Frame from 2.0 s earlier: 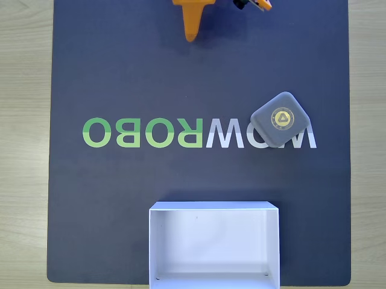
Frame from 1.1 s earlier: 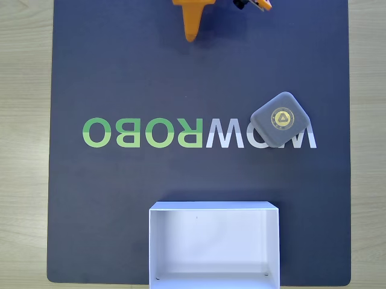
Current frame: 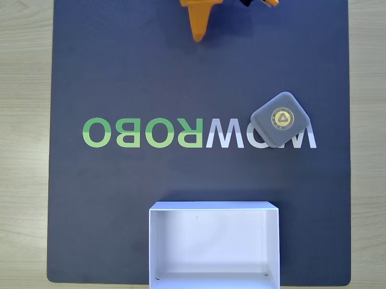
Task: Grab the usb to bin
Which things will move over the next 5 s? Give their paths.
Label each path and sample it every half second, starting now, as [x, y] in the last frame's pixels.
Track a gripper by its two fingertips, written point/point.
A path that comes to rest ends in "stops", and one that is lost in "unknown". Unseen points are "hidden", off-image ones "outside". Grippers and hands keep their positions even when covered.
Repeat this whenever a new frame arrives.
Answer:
dark square USB case with gold emblem: [280, 120] [280, 120] [280, 120] [280, 120] [280, 120] [280, 120] [280, 120] [280, 119] [279, 116] [270, 121] [171, 102]
gripper: [198, 45]/[198, 45] [206, 73]/[207, 73] [263, 111]/[264, 110] [285, 106]/[297, 91] [269, 91]/[305, 54] [271, 106]/[304, 67] [266, 102]/[298, 63] [266, 104]/[294, 72] [268, 107]/[287, 84] [283, 118]/[306, 93] [186, 98]/[235, 85]

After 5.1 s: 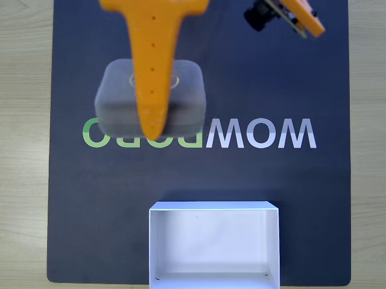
dark square USB case with gold emblem: [151, 99] [172, 146] [194, 194] [216, 241] [216, 239] stops
gripper: [164, 90]/[216, 80] [177, 170]/[223, 157] [214, 229]/[247, 214] [218, 231]/[249, 216] [218, 230]/[264, 209] [217, 223]/[255, 206] [189, 169]/[193, 168] [175, 68]/[179, 68] [189, 54]/[192, 54] [198, 46]/[200, 45] [198, 45]/[200, 45]

